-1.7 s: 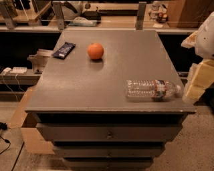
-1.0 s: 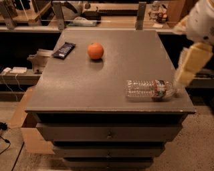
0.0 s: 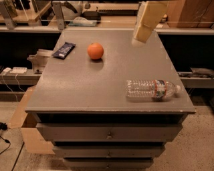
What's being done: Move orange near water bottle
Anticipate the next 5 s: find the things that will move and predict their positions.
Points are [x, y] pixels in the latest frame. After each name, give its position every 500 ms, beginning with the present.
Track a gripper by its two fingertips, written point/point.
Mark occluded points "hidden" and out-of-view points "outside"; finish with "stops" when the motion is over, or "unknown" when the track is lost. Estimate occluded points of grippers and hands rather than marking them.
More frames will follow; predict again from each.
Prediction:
orange: [96, 51] [96, 51] [96, 51] [96, 51] [96, 51] [96, 51] [96, 51] [96, 50] [103, 49] [108, 51] [109, 51]
robot gripper: [137, 45]/[135, 37] [118, 51]/[117, 42] [103, 56]/[103, 47] [90, 61]/[91, 50] [77, 65]/[79, 54] [81, 65]/[84, 53] [86, 62]/[89, 50] [90, 56]/[92, 48] [98, 55]/[98, 47] [105, 57]/[104, 47] [106, 58]/[105, 48]

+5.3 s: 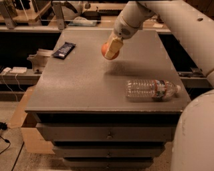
orange: [110, 51] [118, 54] [127, 57] [131, 59] [128, 60] [134, 63] [138, 63] [140, 65] [140, 69] [140, 70] [138, 70]
robot gripper: [108, 58]/[107, 48] [118, 61]/[114, 51] [127, 64]/[121, 54] [133, 67]/[125, 57] [132, 68]/[121, 59] [141, 69]/[124, 60] [147, 68]/[127, 60] [149, 71]/[129, 63] [150, 74]/[129, 68] [150, 74]/[129, 69] [148, 75]/[127, 69]

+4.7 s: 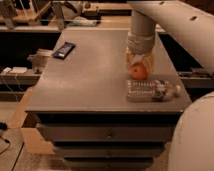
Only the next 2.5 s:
orange: [139, 70] [137, 70] [135, 69] [132, 70] [128, 74] [127, 76]
robot gripper: [150, 74]/[128, 69] [148, 75]/[126, 69] [145, 75]/[124, 68] [151, 76]/[117, 66] [162, 73]/[116, 63] [170, 68]/[121, 52]

